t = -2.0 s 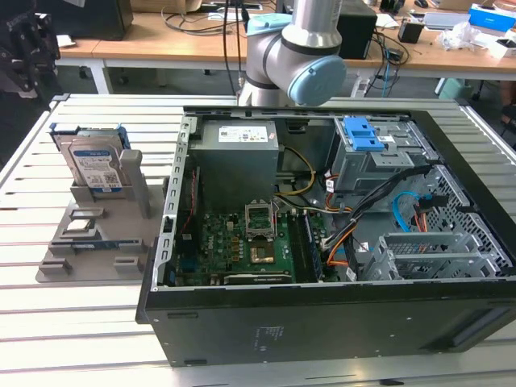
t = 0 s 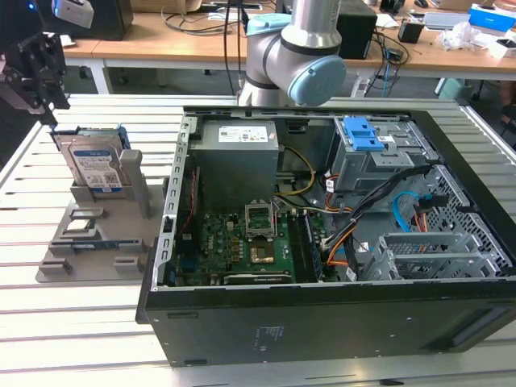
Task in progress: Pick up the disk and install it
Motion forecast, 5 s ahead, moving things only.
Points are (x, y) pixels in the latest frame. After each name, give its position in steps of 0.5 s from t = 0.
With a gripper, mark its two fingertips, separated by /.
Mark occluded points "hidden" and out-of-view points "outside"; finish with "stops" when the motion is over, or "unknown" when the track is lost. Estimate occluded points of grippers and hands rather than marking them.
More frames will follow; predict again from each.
black two-finger gripper: (52, 127)/(65, 109) (58, 133)/(70, 116) (64, 139)/(76, 123) (69, 144)/(81, 130) (73, 149)/(84, 135) (74, 151)/(85, 137) (75, 154)/(85, 140) (79, 158)/(87, 144) (82, 160)/(88, 148) stops

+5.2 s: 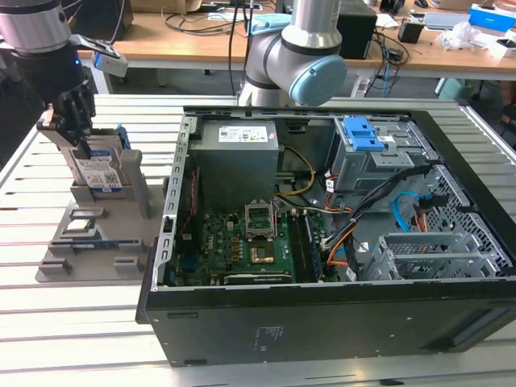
hard disk in blue caddy: (95, 161) (95, 161) (95, 160) (93, 156) (91, 152) (90, 148) (88, 142) (85, 135) (84, 131) (82, 126) (80, 119)
black two-finger gripper: (83, 159)/(87, 150) (83, 159)/(87, 150) (82, 157)/(86, 148) (80, 152)/(85, 143) (79, 148)/(83, 139) (77, 143)/(81, 134) (75, 138)/(79, 129) (72, 131)/(77, 122) (70, 126)/(75, 117) (67, 119)/(72, 110) (64, 110)/(69, 102)

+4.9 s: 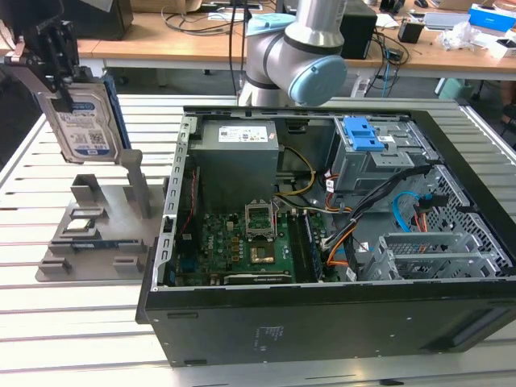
hard disk in blue caddy: (81, 120) (79, 112) (77, 105) (75, 98) (73, 91) (71, 85) (68, 76) (65, 67) (62, 57) (59, 50) (58, 45)
black two-finger gripper: (64, 112)/(70, 104) (61, 104)/(67, 95) (58, 95)/(63, 87) (55, 88)/(61, 80) (52, 81)/(58, 73) (49, 74)/(55, 66) (45, 64)/(52, 57) (40, 53)/(48, 47) (36, 43)/(44, 37) (32, 34)/(40, 28) (29, 28)/(37, 22)

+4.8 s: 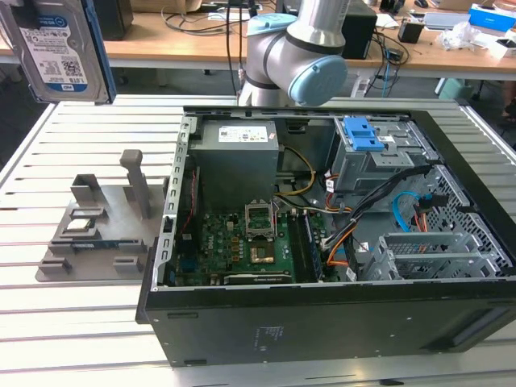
hard disk in blue caddy: (58, 46) (58, 44) (61, 43) (70, 43) (79, 43) (92, 44) (106, 44) (119, 44) (131, 44) (144, 45) (156, 45)
black two-finger gripper: (30, 29)/(38, 23) (29, 27)/(37, 21) (32, 25)/(40, 19) (43, 25)/(50, 19) (54, 25)/(60, 19) (68, 25)/(74, 20) (83, 26)/(88, 20) (97, 26)/(102, 20) (112, 26)/(116, 21) (125, 27)/(129, 21) (138, 27)/(141, 21)

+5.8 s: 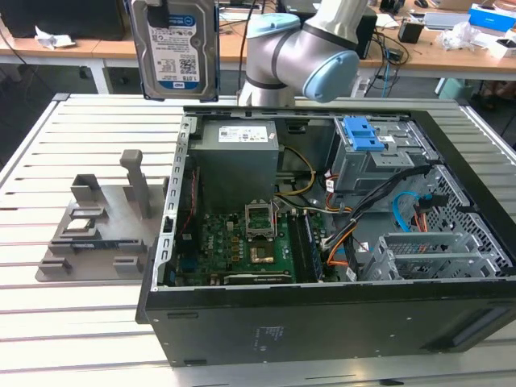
hard disk in blue caddy: (175, 45) (191, 45) (207, 46) (222, 46) (233, 46) (244, 46) (262, 47) (277, 47) (284, 48) (288, 48) (289, 50)
black two-finger gripper: (159, 27)/(161, 22) (175, 28)/(177, 22) (192, 29)/(193, 22) (207, 29)/(209, 23) (219, 29)/(220, 23) (231, 30)/(232, 23) (250, 30)/(250, 24) (265, 31)/(265, 24) (272, 31)/(272, 25) (277, 32)/(276, 26) (278, 34)/(277, 27)

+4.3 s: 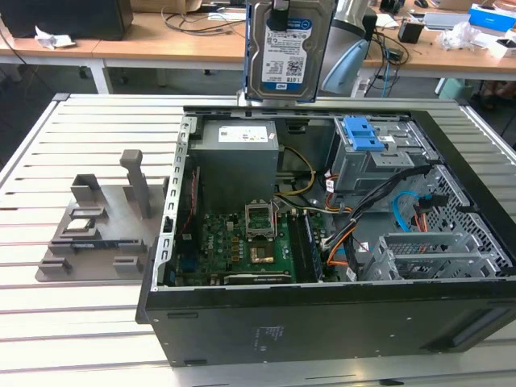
hard disk in blue caddy: (288, 48) (289, 49) (290, 51) (291, 55) (293, 58) (295, 62) (297, 66) (298, 71) (301, 77) (304, 83) (307, 91)
black two-finger gripper: (277, 31)/(276, 25) (278, 33)/(277, 27) (279, 35)/(278, 29) (280, 40)/(279, 33) (281, 44)/(280, 36) (282, 48)/(282, 41) (284, 53)/(283, 45) (286, 58)/(285, 50) (288, 65)/(287, 57) (291, 73)/(289, 64) (293, 81)/(291, 71)

